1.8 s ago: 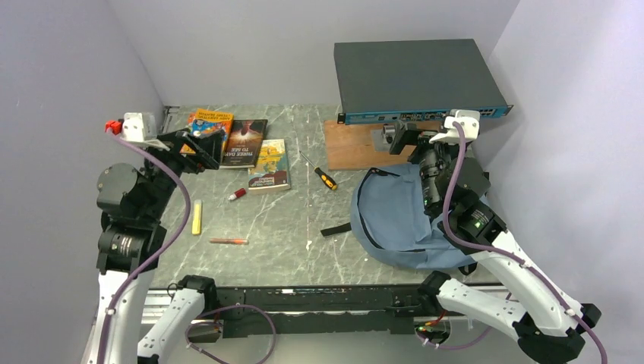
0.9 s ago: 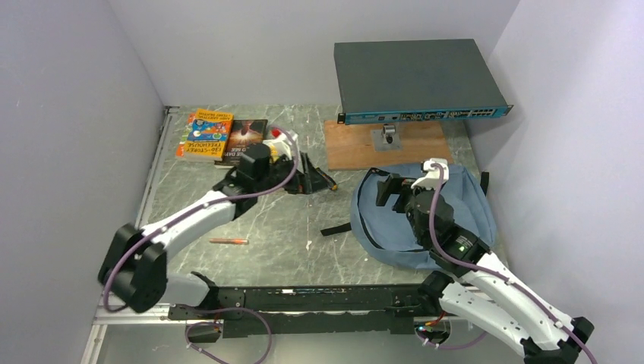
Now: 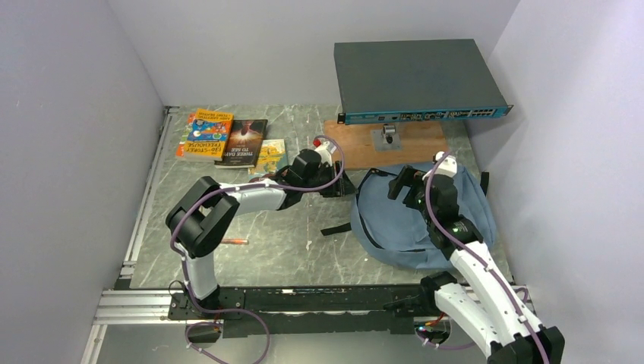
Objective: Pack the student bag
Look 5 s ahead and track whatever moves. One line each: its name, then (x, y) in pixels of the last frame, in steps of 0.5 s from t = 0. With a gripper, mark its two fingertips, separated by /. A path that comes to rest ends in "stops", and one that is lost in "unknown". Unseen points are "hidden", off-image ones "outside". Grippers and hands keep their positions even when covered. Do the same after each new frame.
blue backpack: (423, 216) (422, 216) (412, 218) (399, 220) stops
robot's left gripper: (348, 191)/(357, 191) (355, 194)/(355, 194) (333, 204)/(333, 204) (330, 209)/(330, 209) stops
robot's right gripper: (392, 182)/(419, 190) (379, 186)/(405, 191) (362, 187)/(372, 189) (352, 187)/(356, 193) (351, 182)/(353, 187) (347, 184)/(348, 187) (350, 188)/(351, 193) (347, 187)/(347, 192) (346, 182)/(346, 189) (343, 183)/(343, 186) (342, 182)/(342, 182)

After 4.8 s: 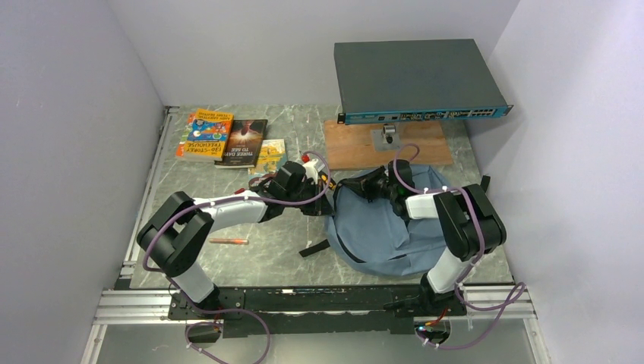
robot's left gripper: (334, 213)/(334, 213) (331, 212)/(331, 212) (331, 212)/(331, 212) (331, 212)/(331, 212) (331, 212)/(331, 212) (331, 212)/(331, 212) (331, 213)/(331, 213) (331, 213)/(331, 213) (323, 211)/(332, 209) (321, 182)/(332, 175) (335, 178)/(341, 172)
robot's right gripper: (344, 182)/(344, 183) (340, 177)/(341, 178) (335, 173)/(336, 174) (335, 174)/(338, 176) (341, 173)/(347, 177) (337, 172)/(341, 177) (339, 175)/(345, 181) (336, 173)/(338, 176) stops

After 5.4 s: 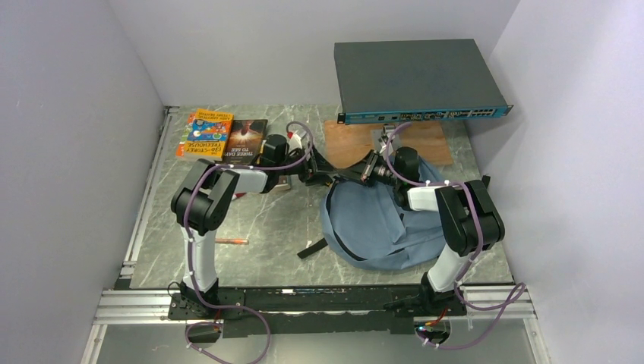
robot's left gripper: (329, 179)/(337, 171) (333, 179)/(341, 170) (346, 177)/(346, 176) (345, 177)/(345, 177) (331, 181)/(343, 173) (328, 206)/(342, 206) (333, 206)/(333, 206) (334, 202)/(334, 202) (331, 199)/(331, 199) (321, 200)/(331, 199) (284, 185)/(308, 189)
robot's right gripper: (339, 172)/(339, 173) (337, 171)/(337, 171) (335, 175)/(336, 175) (327, 235)/(327, 235) (343, 236)/(343, 236) (344, 234)/(344, 234) (365, 233)/(366, 233) (396, 233)/(396, 233) (393, 236)/(394, 237) (367, 223)/(381, 224) (337, 201)/(354, 194)

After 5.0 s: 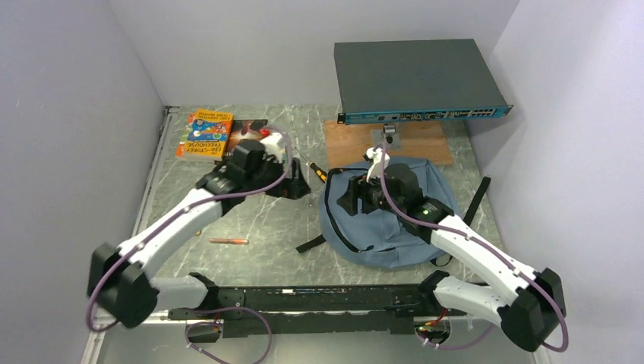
yellow and blue book: (208, 134) (208, 134) (208, 134) (208, 134) (207, 134) (205, 142) (204, 145) (201, 140) (215, 135) (277, 140) (302, 157)
robot's left gripper: (285, 185)/(309, 189) (219, 181)/(244, 169) (204, 171)/(214, 148) (201, 167)/(209, 146) (202, 154)/(203, 150) (199, 162)/(199, 161) (202, 170)/(202, 154) (202, 161)/(202, 157) (193, 146)/(195, 143) (254, 154)/(256, 156) (290, 171)/(291, 175)
robot's right gripper: (338, 201)/(354, 194) (326, 201)/(341, 193) (332, 201)/(348, 191) (335, 201)/(351, 190) (336, 200)/(353, 190) (336, 201)/(352, 191) (336, 202)/(352, 192) (334, 205)/(350, 196) (324, 203)/(342, 194) (330, 157)/(342, 152) (338, 164)/(338, 157)

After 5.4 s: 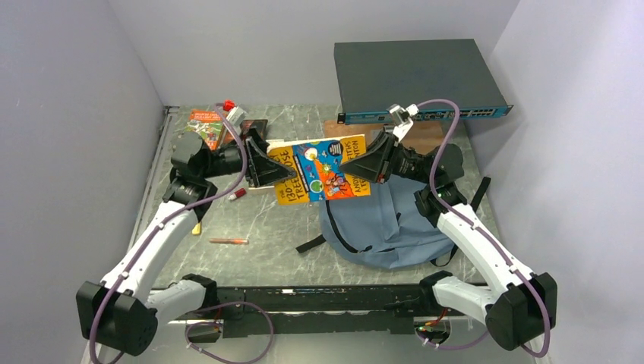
yellow and blue book: (319, 170) (310, 164) (301, 158) (279, 160) (263, 172) (284, 182) (301, 192) (317, 201) (342, 204) (364, 208) (368, 209)
robot's left gripper: (294, 162)/(295, 171) (310, 168)/(303, 172) (304, 170)/(303, 171) (256, 167)/(260, 168) (255, 182)/(259, 181) (265, 187)/(268, 186) (290, 198)/(292, 196) (305, 207)/(307, 203) (329, 210)/(331, 207) (362, 209)/(364, 206) (361, 212)/(364, 209)
robot's right gripper: (338, 165)/(338, 163) (346, 164)/(345, 162) (349, 163)/(354, 159) (335, 206)/(349, 200) (330, 219)/(340, 215) (342, 212)/(342, 212) (361, 193)/(362, 193) (355, 188)/(355, 188) (342, 186)/(343, 185) (352, 185)/(352, 185) (359, 196)/(363, 194)

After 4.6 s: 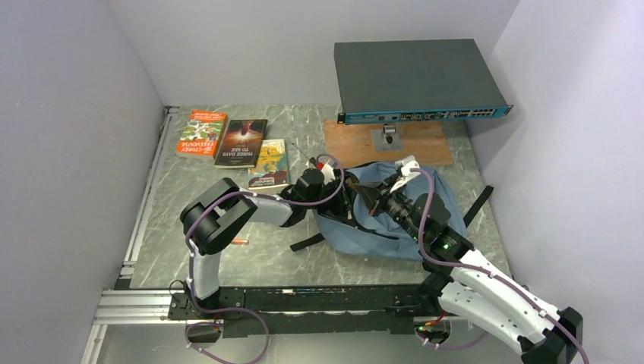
yellow and blue book: (367, 208) (368, 209) (368, 210) (368, 210) (372, 211) (383, 212) (385, 213) (385, 214) (385, 214) (391, 214) (391, 212)
robot's left gripper: (367, 208)/(369, 206) (360, 212)/(363, 210) (360, 214)/(362, 211) (358, 214)/(361, 212) (359, 222)/(361, 219) (379, 211)/(382, 207) (366, 220)/(383, 210) (354, 217)/(369, 212) (353, 216)/(367, 211) (367, 214)/(382, 208) (346, 214)/(366, 212)
robot's right gripper: (355, 184)/(355, 183) (358, 200)/(368, 198) (344, 203)/(366, 197) (357, 194)/(357, 194) (360, 186)/(361, 186) (365, 187)/(365, 187) (376, 194)/(376, 194) (380, 199)/(380, 198) (379, 199)/(379, 199) (376, 200)/(377, 200) (382, 198)/(382, 198)

